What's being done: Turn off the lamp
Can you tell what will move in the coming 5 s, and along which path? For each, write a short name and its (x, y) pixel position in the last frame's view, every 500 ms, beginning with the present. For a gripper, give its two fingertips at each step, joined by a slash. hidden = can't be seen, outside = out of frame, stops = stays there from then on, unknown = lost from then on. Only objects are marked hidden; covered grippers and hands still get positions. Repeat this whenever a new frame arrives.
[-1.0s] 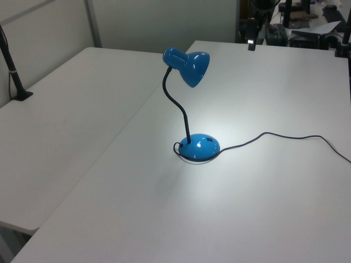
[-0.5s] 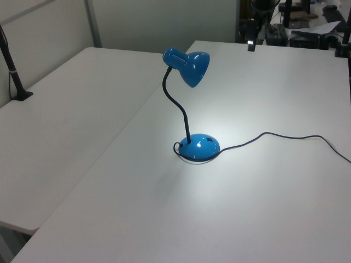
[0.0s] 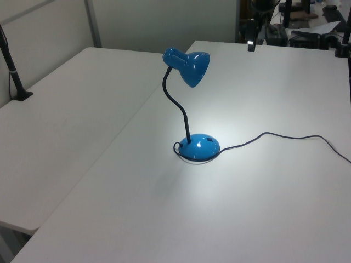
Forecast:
gripper: (261, 40)/(251, 51) (260, 44)/(253, 52) (256, 51)/(256, 51) (254, 68)/(253, 68) (240, 103)/(240, 103) (228, 120)/(228, 120) (219, 132)/(219, 132) (214, 137)/(214, 137) (212, 138)/(212, 139) (213, 140)/(213, 140) (224, 138)/(224, 138)

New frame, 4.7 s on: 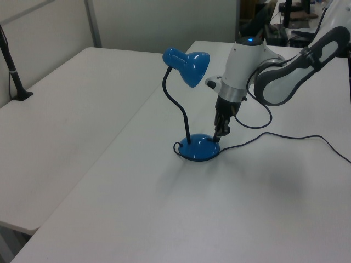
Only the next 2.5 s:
gripper: (216, 141)/(216, 141) (234, 123)/(234, 123) (252, 84)/(252, 84) (258, 59)/(254, 68) (261, 47)/(254, 60) (265, 39)/(258, 51)

